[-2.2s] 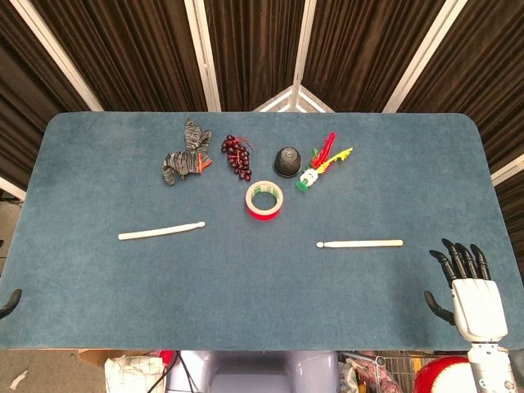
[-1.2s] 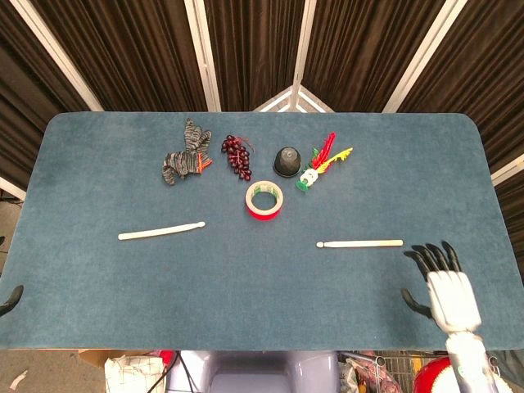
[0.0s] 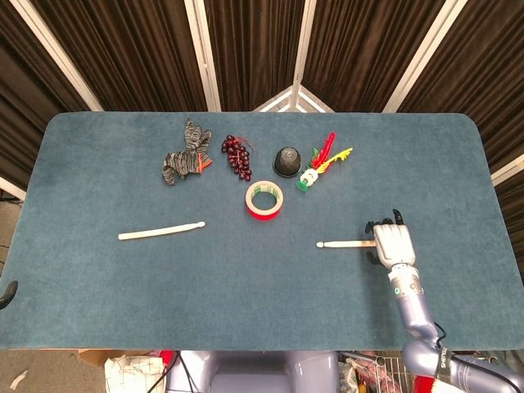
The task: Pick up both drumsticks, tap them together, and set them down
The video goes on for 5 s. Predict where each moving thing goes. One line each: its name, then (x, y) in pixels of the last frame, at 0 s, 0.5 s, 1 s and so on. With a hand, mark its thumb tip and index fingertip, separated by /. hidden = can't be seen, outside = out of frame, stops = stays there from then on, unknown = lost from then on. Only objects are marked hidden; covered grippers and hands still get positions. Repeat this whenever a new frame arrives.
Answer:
pale wooden drumstick: (360, 244) (360, 244) (360, 244) (360, 244) (360, 244) (360, 244) (360, 244) (359, 243) (357, 243) (355, 240) (352, 233)
right robot hand: (368, 253)/(367, 231) (372, 251)/(372, 235) (378, 249)/(378, 237) (379, 249)/(380, 237) (379, 249)/(379, 238) (379, 249)/(379, 238) (377, 248)/(378, 237) (377, 248)/(376, 237) (376, 248)/(375, 237) (374, 247)/(373, 237) (373, 243)/(371, 233)

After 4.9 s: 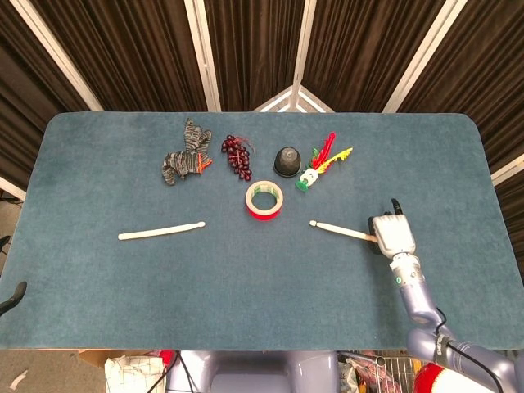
pale wooden drumstick: (352, 233) (350, 231) (358, 223) (363, 219) (365, 217) (368, 216) (372, 215) stops
left robot hand: (24, 283)/(9, 237) (27, 282)/(13, 237) (45, 272)/(36, 229) (73, 256)/(68, 215) (97, 245)/(97, 212) (110, 241)/(110, 218) (121, 240)/(123, 222) (132, 240)/(133, 226) (137, 240)/(138, 229) (139, 240)/(140, 229) (141, 240)/(142, 229)
right robot hand: (373, 244)/(372, 233) (370, 241)/(370, 230) (376, 235)/(378, 224) (380, 231)/(384, 220) (381, 229)/(385, 218) (385, 228)/(389, 217) (388, 227)/(393, 217) stops

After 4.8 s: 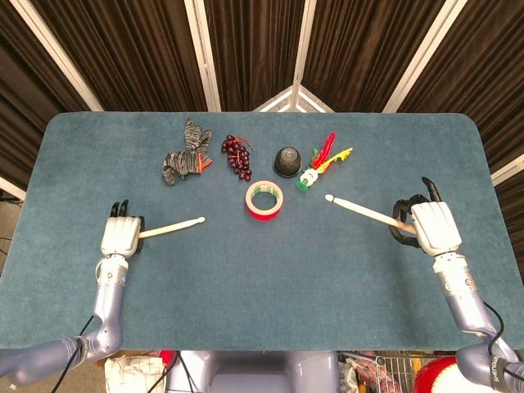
pale wooden drumstick: (375, 215) (376, 215) (377, 214) (377, 212) (379, 207) (367, 195) (339, 191) (318, 195) (302, 198) (295, 195) (298, 196)
pale wooden drumstick: (162, 230) (163, 228) (157, 226) (156, 221) (150, 209) (177, 202) (216, 203) (238, 202) (250, 202) (261, 202) (267, 203)
left robot hand: (140, 240)/(142, 229) (142, 240)/(143, 229) (136, 238)/(138, 228) (135, 234)/(136, 223) (126, 225)/(126, 215) (150, 214)/(151, 203) (193, 211)/(193, 201) (219, 210)/(219, 201) (235, 210)/(234, 201) (244, 211)/(243, 202) (249, 212)/(249, 203)
right robot hand: (391, 227)/(395, 217) (392, 227)/(396, 217) (393, 227)/(397, 217) (393, 224)/(398, 215) (394, 220)/(399, 210) (382, 209)/(386, 199) (356, 206)/(360, 196) (336, 210)/(339, 200) (320, 213)/(324, 203) stops

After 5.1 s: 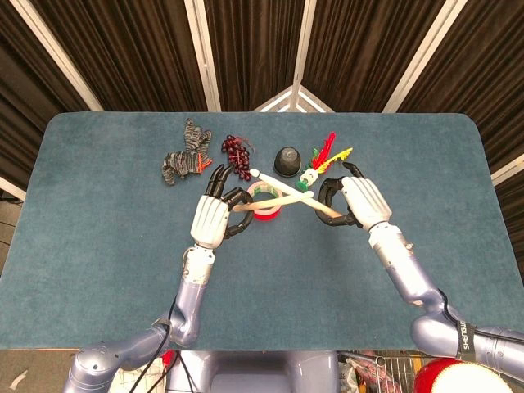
pale wooden drumstick: (299, 196) (301, 197) (297, 196) (306, 192) (324, 187) (337, 199) (343, 225) (352, 238) (359, 245) (363, 246) (365, 247)
pale wooden drumstick: (268, 203) (267, 201) (255, 194) (251, 192) (212, 179) (133, 176) (94, 202) (118, 223) (146, 233) (160, 233) (173, 234)
left robot hand: (251, 212)/(250, 203) (250, 210)/(249, 201) (240, 201)/(239, 192) (234, 199)/(233, 189) (190, 186)/(187, 175) (109, 187)/(106, 175) (72, 215)/(71, 204) (95, 231)/(97, 220) (119, 239)/(124, 228) (134, 239)/(139, 228) (148, 239)/(154, 228)
right robot hand: (318, 212)/(321, 201) (320, 213)/(323, 202) (317, 214)/(320, 203) (326, 210)/(329, 199) (345, 204)/(348, 194) (358, 214)/(361, 204) (364, 236)/(366, 225) (373, 248)/(374, 237) (380, 253)/(380, 243) (383, 254)/(383, 244) (384, 255)/(384, 245)

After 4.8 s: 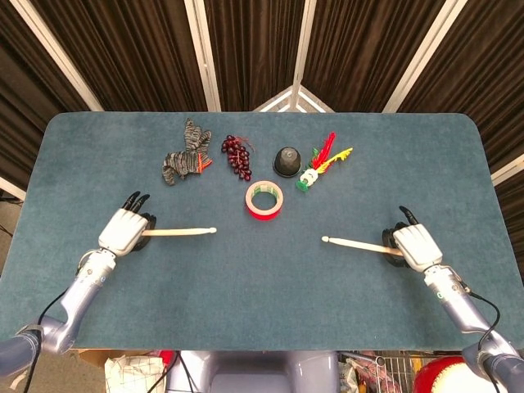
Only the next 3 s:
left robot hand: (147, 237)/(152, 227) (150, 242)/(156, 231) (134, 231)/(142, 214) (119, 222)/(129, 200) (107, 224)/(116, 200) (85, 239)/(91, 208) (45, 270)/(43, 231)
right robot hand: (385, 255)/(385, 244) (383, 256)/(382, 246) (379, 254)/(378, 244) (377, 253)/(375, 240) (382, 256)/(376, 227) (389, 265)/(387, 217) (418, 288)/(423, 239)

